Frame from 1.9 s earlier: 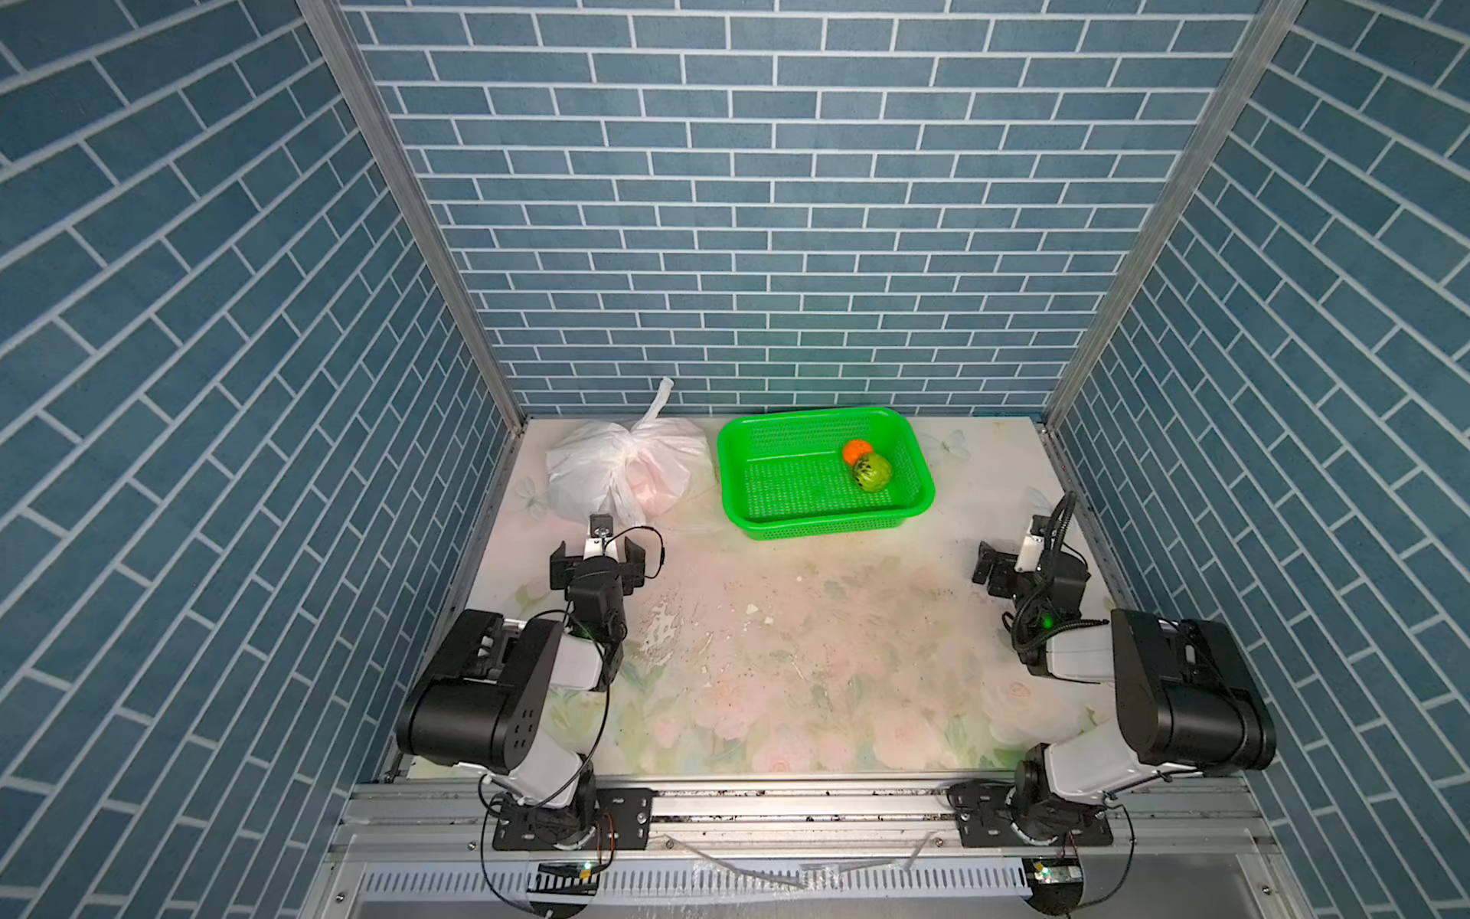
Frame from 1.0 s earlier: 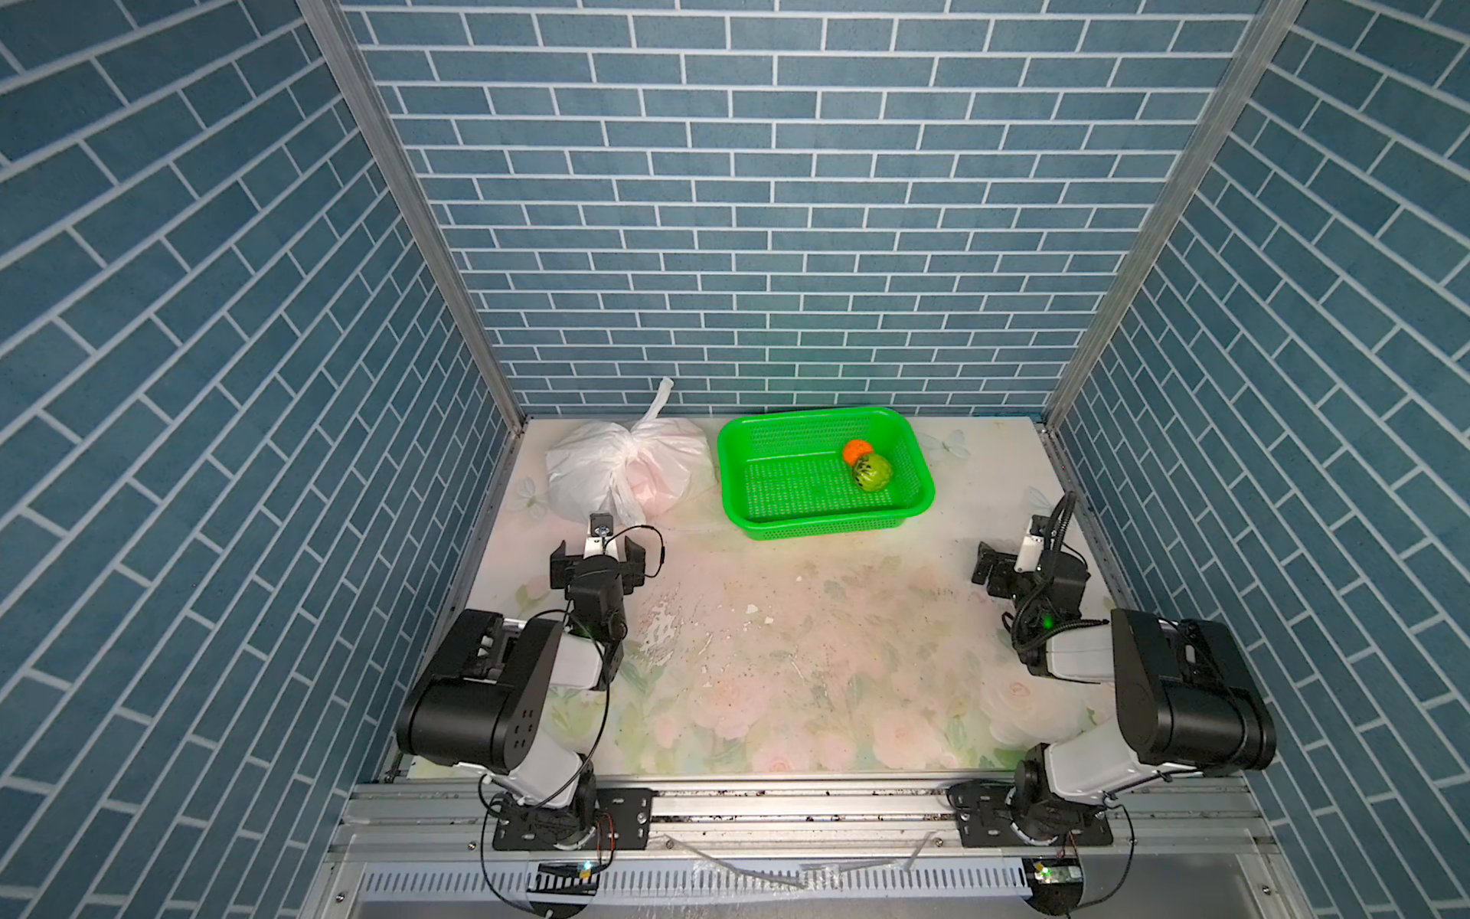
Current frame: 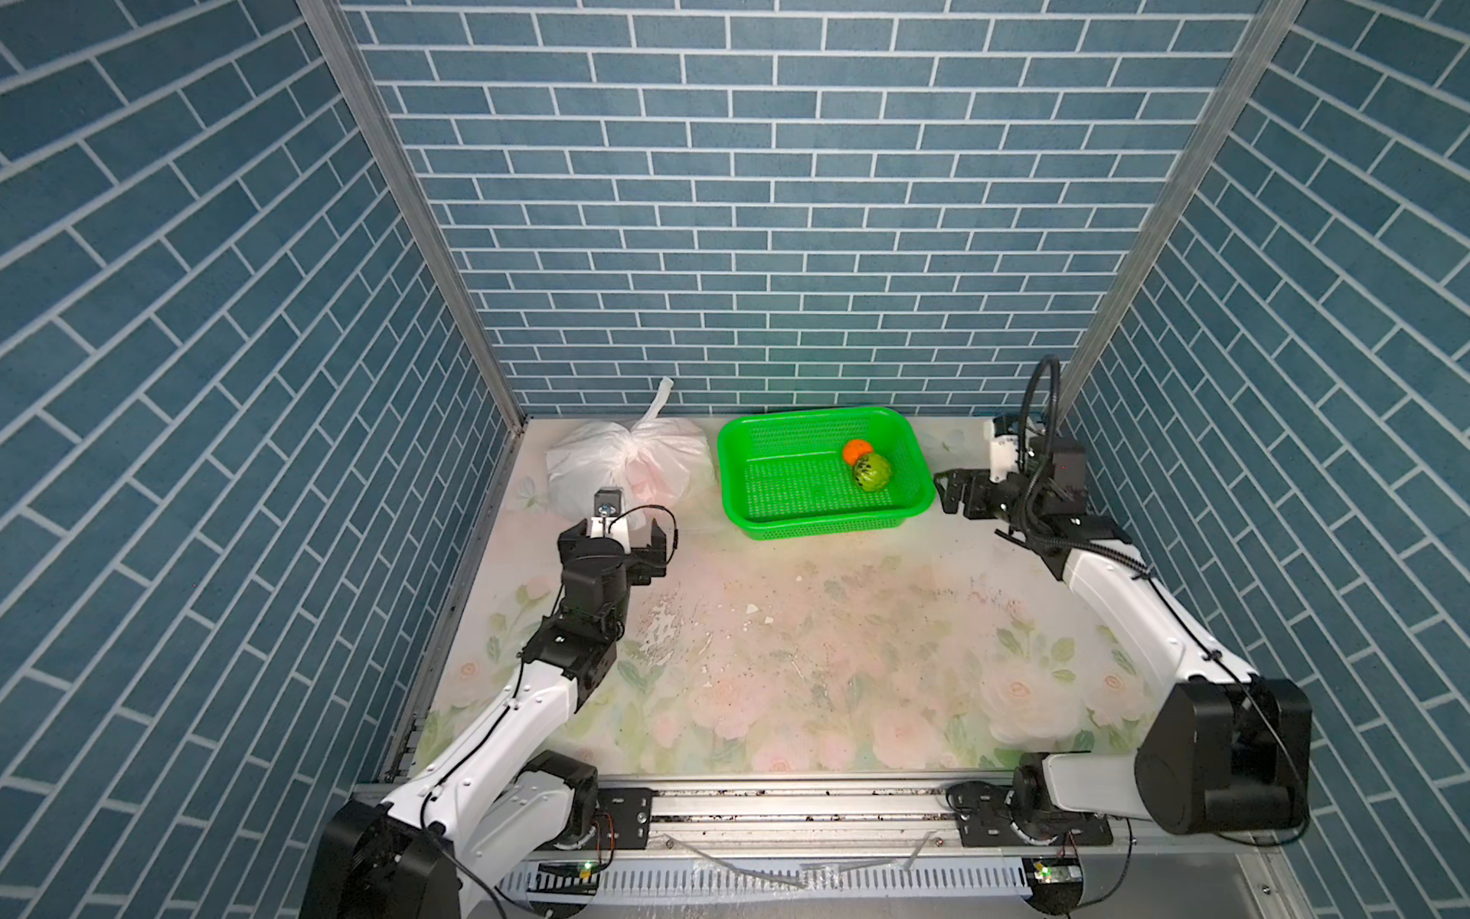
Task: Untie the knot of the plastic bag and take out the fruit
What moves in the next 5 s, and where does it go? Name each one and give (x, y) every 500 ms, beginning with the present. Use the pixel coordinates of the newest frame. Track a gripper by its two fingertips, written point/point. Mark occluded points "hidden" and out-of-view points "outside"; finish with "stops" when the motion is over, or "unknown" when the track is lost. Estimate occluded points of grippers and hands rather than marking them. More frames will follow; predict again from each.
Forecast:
green plastic basket: (822, 471) (822, 471) (831, 481) (839, 497) (844, 505) (855, 503) (904, 495) (970, 480) (990, 472) stops
round orange fruit: (857, 453) (857, 453) (868, 466) (888, 490) hidden hidden hidden hidden hidden hidden hidden
round green fruit: (873, 471) (873, 471) (886, 491) (902, 519) hidden (914, 540) (939, 541) (990, 532) (1000, 525) (999, 524) hidden
robot's left gripper: (589, 521)/(652, 522) (637, 536)/(697, 543) (655, 535)/(715, 544) (657, 534)/(717, 543) (641, 555)/(702, 560) (634, 565)/(696, 568) (642, 568)/(702, 572) (645, 567)/(705, 572) (642, 561)/(703, 566) (607, 470)/(668, 466) (605, 432)/(649, 431)
robot's right gripper: (937, 480)/(988, 479) (910, 478)/(959, 478) (916, 515)/(965, 517) (921, 561)/(969, 564) (860, 546)/(901, 528) (828, 575)/(851, 556) (851, 547)/(858, 542) (910, 506)/(917, 504) (923, 487)/(934, 485) (887, 489)/(924, 481) (893, 532)/(934, 523)

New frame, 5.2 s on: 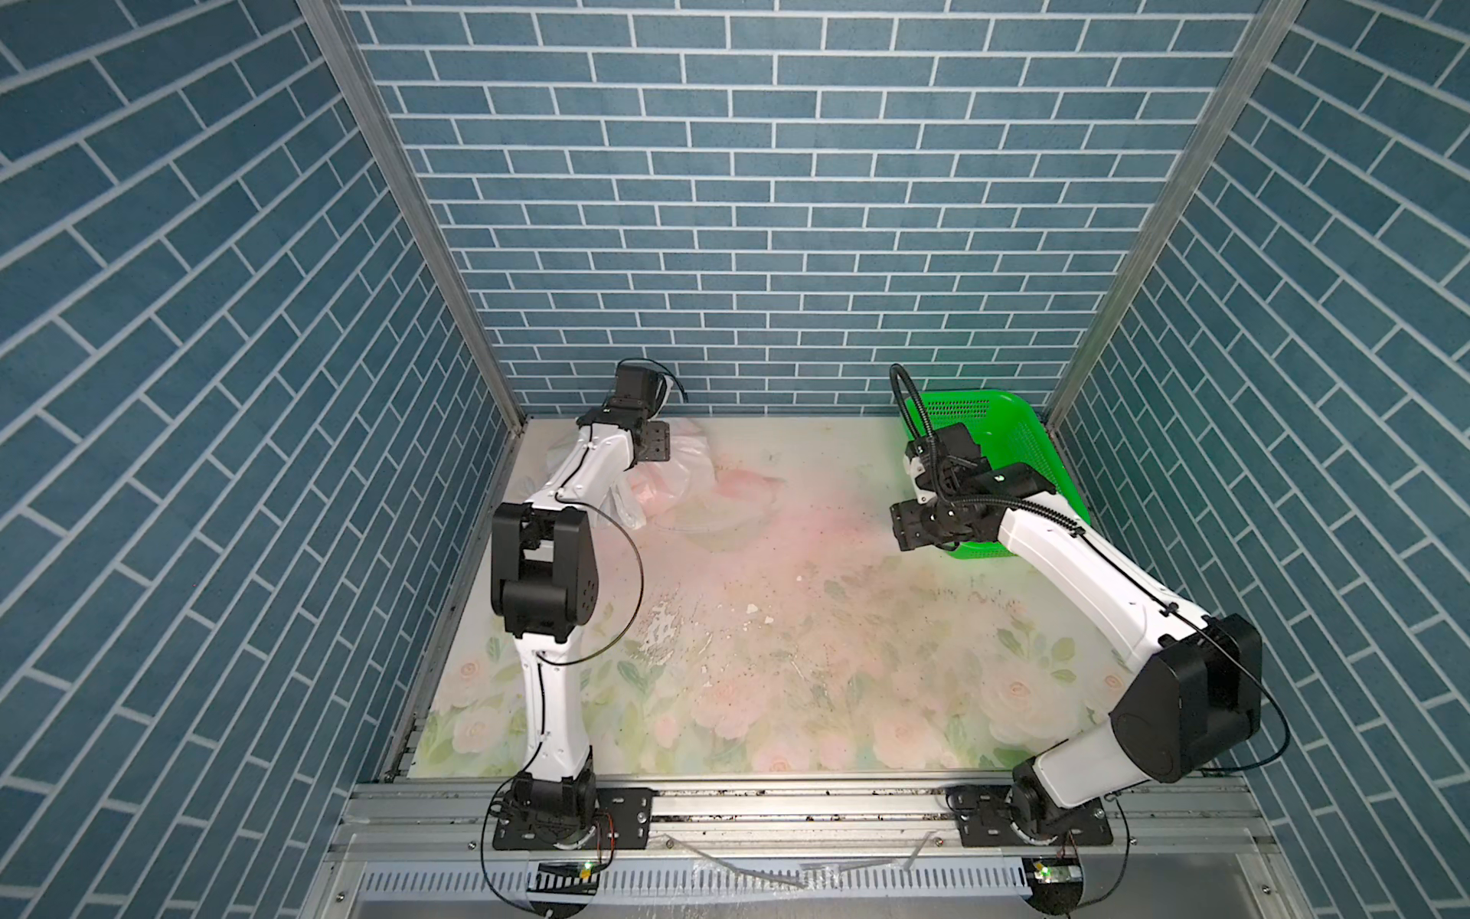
white plastic bag of fruit: (634, 469) (631, 467) (628, 465) (645, 478) (712, 518) (790, 581) stops
robot's left gripper: (616, 444)/(655, 444) (597, 446)/(640, 445) (611, 449)/(621, 449) (623, 464)/(624, 464) (715, 505)/(716, 505) (777, 565)/(788, 567) (709, 556)/(754, 562) (737, 567)/(774, 576) (740, 559)/(777, 568) (729, 549)/(773, 568) (751, 557)/(776, 570)
robot's right gripper: (896, 532)/(937, 523) (896, 542)/(937, 533) (897, 541)/(936, 533) (897, 543)/(936, 537) (901, 552)/(940, 547) (892, 565)/(929, 560) (848, 574)/(879, 562) (805, 584)/(834, 569) (799, 568)/(808, 564) (804, 555)/(805, 555) (802, 553)/(803, 552)

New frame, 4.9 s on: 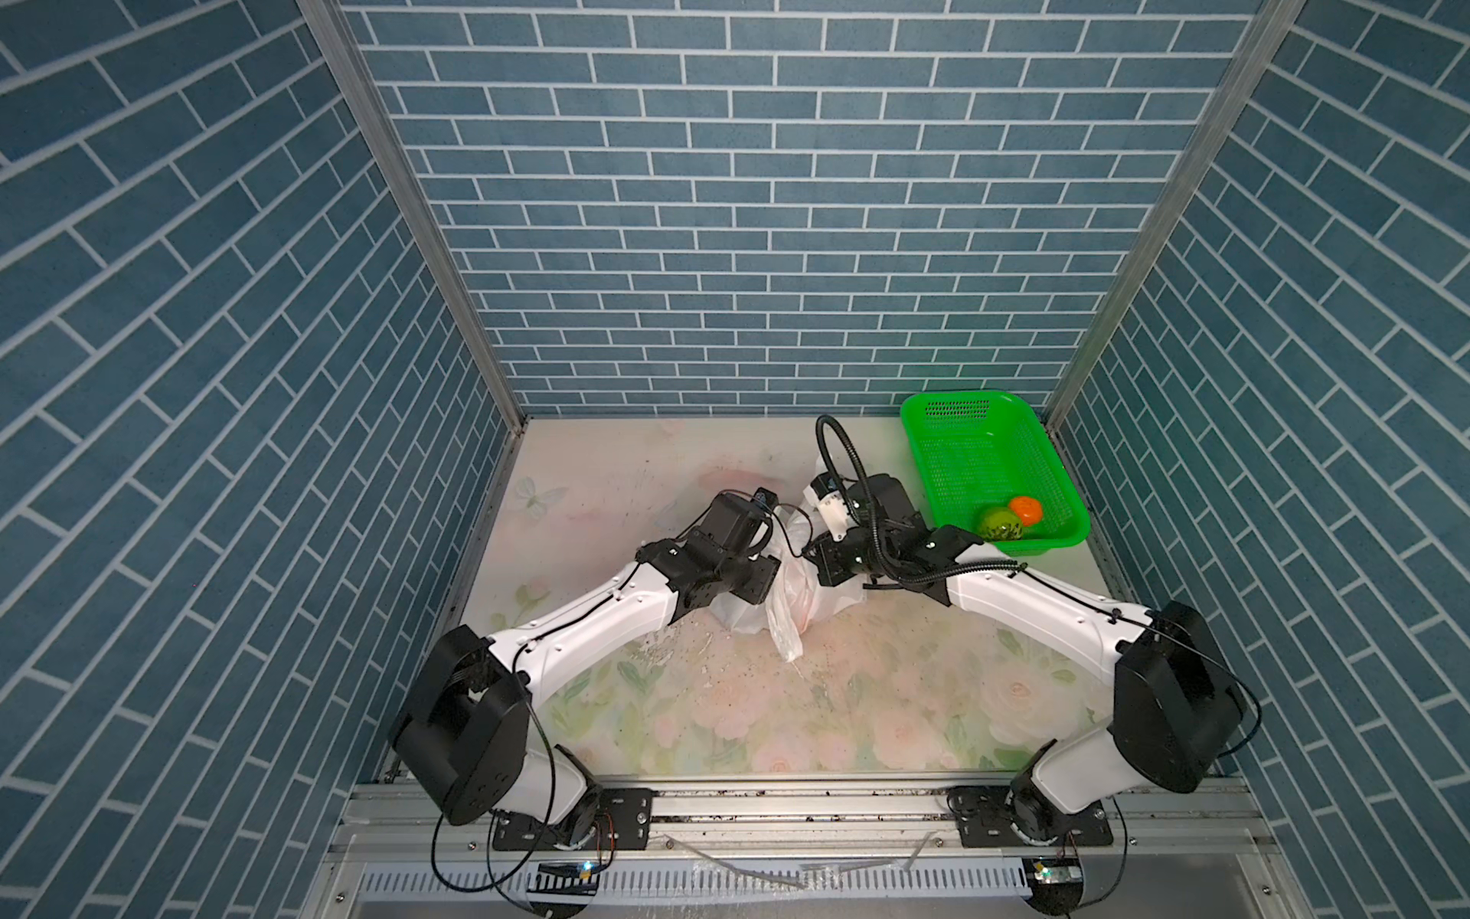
robot's left gripper: (744, 555)/(774, 571) (768, 562)/(769, 562) (750, 549)/(775, 562) (750, 564)/(773, 577) (759, 571)/(765, 574) (739, 566)/(740, 567) (704, 573)/(705, 574) (718, 564)/(719, 564) stops
robot's right gripper: (802, 553)/(803, 552) (802, 552)/(803, 552) (805, 548)/(806, 547) (805, 547)/(806, 547) (806, 546)/(807, 546) (821, 533)/(822, 533) (875, 552)/(876, 552) (860, 561)/(883, 551) (824, 545)/(844, 529) (807, 547)/(821, 533) (809, 544)/(821, 532)

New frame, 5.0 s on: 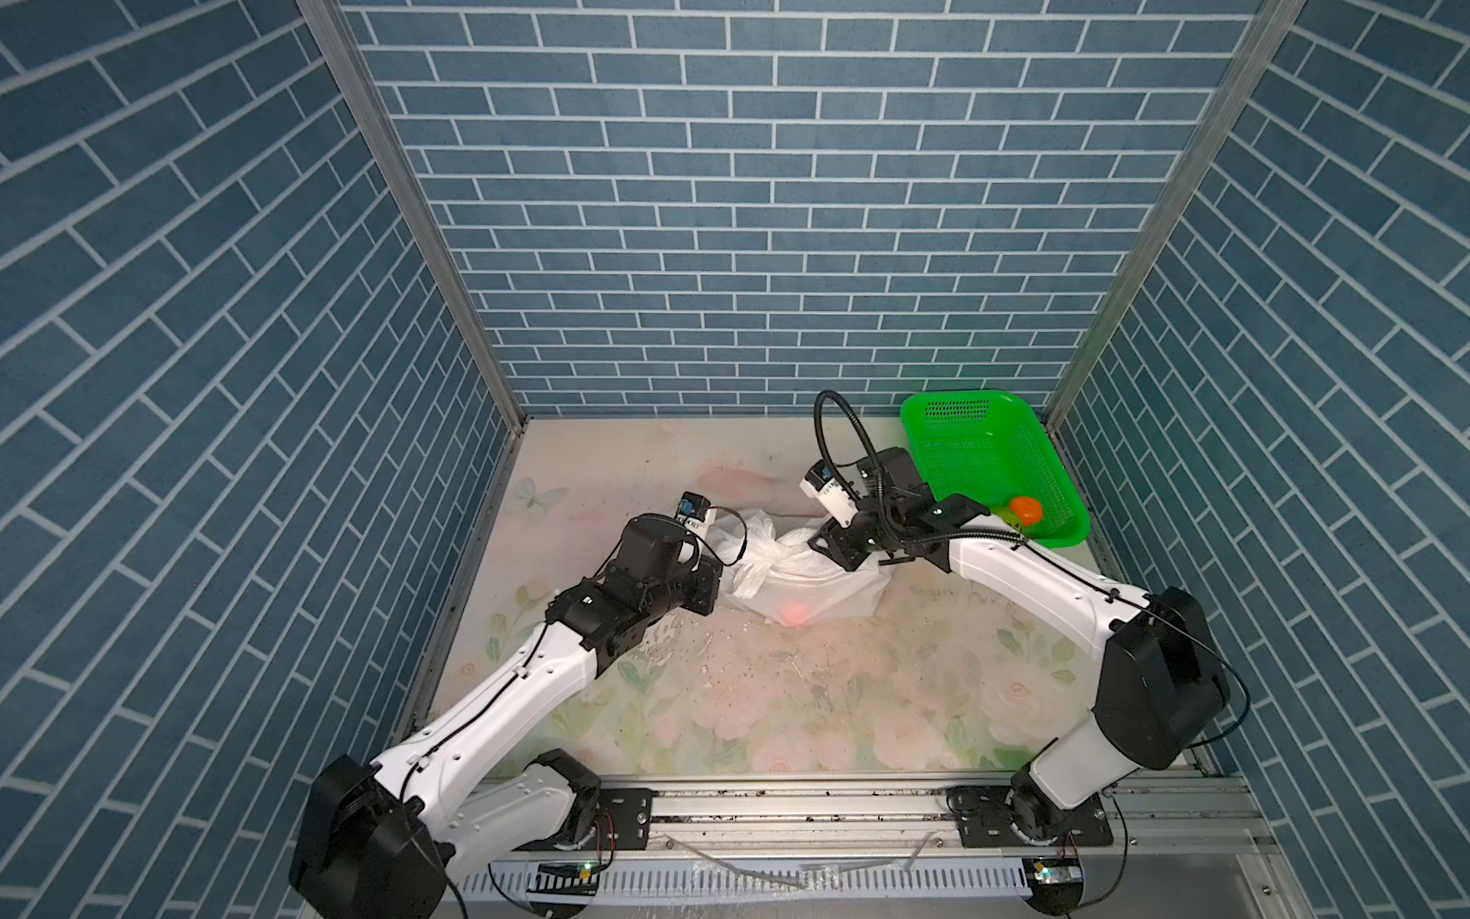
white plastic bag of fruit: (802, 570) (802, 572) (808, 574) (809, 574) (805, 574) (799, 574) (792, 574) (792, 571) (793, 578) (794, 588) (797, 611)
robot's left gripper: (718, 564)/(718, 564) (713, 570)/(713, 571) (725, 550)/(766, 577) (757, 545)/(786, 573) (761, 534)/(771, 542) (732, 539)/(732, 540) (732, 550)/(733, 550) (737, 548)/(740, 550) (748, 498)/(799, 535) (742, 510)/(749, 514) (721, 599)/(722, 599)
robot's right gripper: (809, 544)/(821, 532) (831, 531)/(832, 530) (849, 534)/(851, 533) (847, 535)/(848, 534) (846, 531)/(847, 530) (856, 524)/(858, 524) (860, 535)/(884, 527) (847, 513)/(849, 512) (843, 510)/(844, 509) (867, 531)/(868, 531) (873, 633)/(874, 633)

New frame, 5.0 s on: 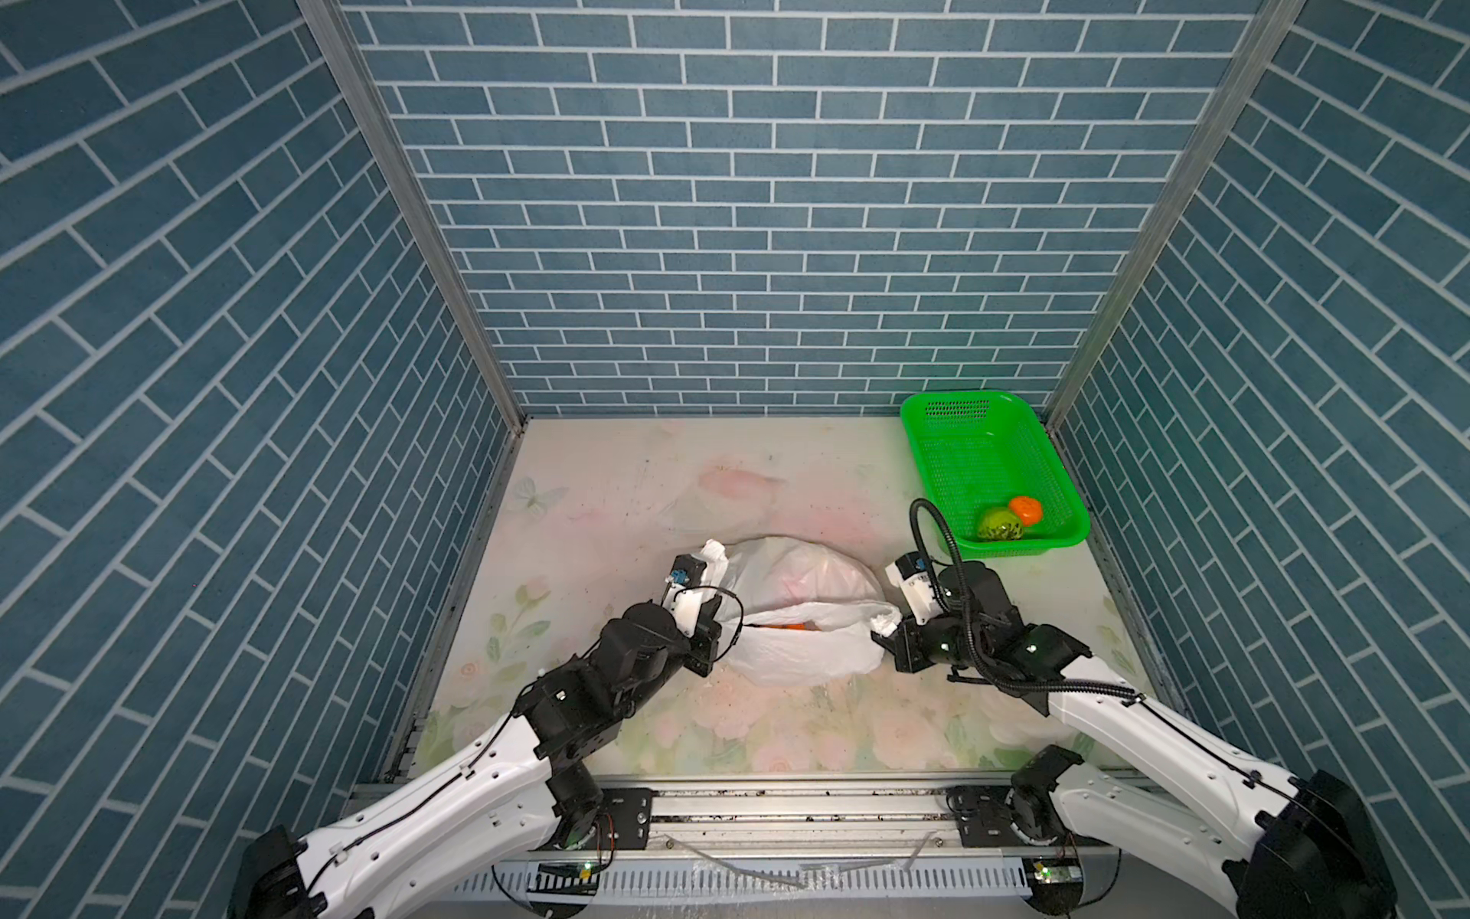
robot's left gripper: (721, 599)/(722, 599) (724, 599)/(725, 599) (720, 600)/(721, 600) (720, 603)/(720, 604) (717, 601)/(717, 602) (716, 603)/(717, 603) (713, 601)/(714, 602) (698, 587)/(747, 617) (674, 565)/(733, 584) (643, 591)/(703, 604) (698, 579)/(754, 617)
robot's right gripper: (873, 633)/(874, 633) (873, 603)/(905, 586) (848, 542)/(885, 514) (776, 595)/(796, 560) (759, 630)/(774, 600) (751, 626)/(768, 592) (758, 626)/(769, 604) (792, 568)/(793, 567) (804, 558)/(805, 557) (853, 521)/(854, 520) (846, 527)/(847, 526)

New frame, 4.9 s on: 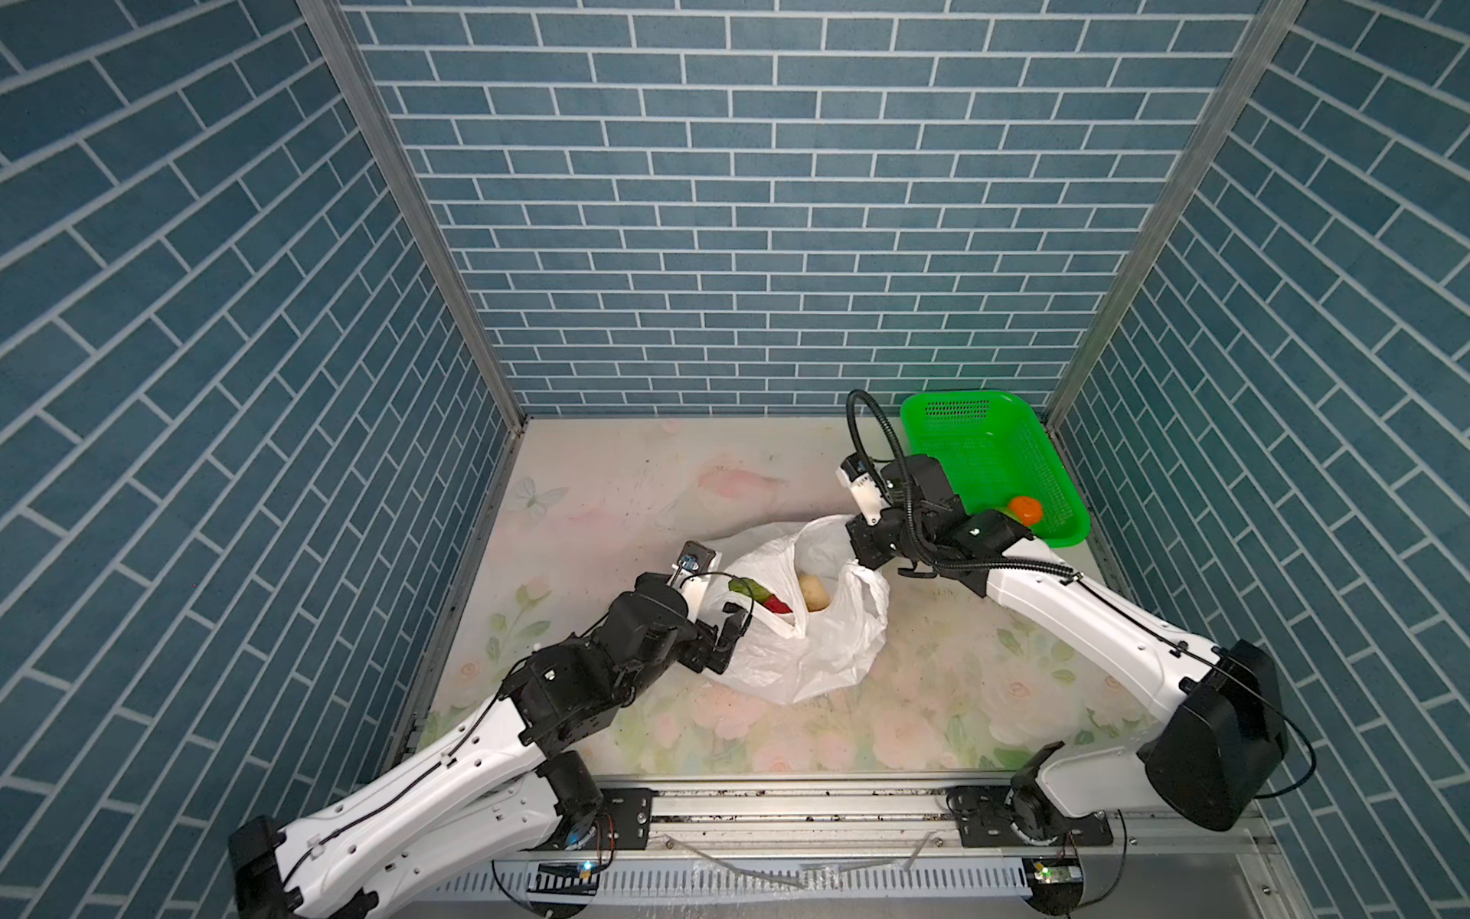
white plastic bag of fruit: (790, 613) (785, 613) (780, 613) (777, 610) (776, 600) (780, 588) (783, 583) (784, 590) (790, 595) (798, 583) (795, 581)
robot's left gripper: (685, 582)/(743, 614) (714, 549)/(768, 594) (735, 515)/(784, 558) (748, 533)/(758, 541) (740, 524)/(740, 525) (746, 531)/(747, 532) (733, 539)/(733, 539) (729, 540)/(730, 541) (723, 536)/(724, 536) (733, 548)/(736, 549) (709, 540)/(774, 552)
robot's right gripper: (848, 527)/(849, 526) (841, 523)/(842, 522) (838, 523)/(839, 522) (837, 520)/(838, 519) (827, 492)/(828, 491) (795, 458)/(797, 457) (826, 465)/(857, 444) (773, 533)/(802, 519) (811, 561)/(851, 548) (892, 525)/(938, 518) (880, 524)/(926, 517)

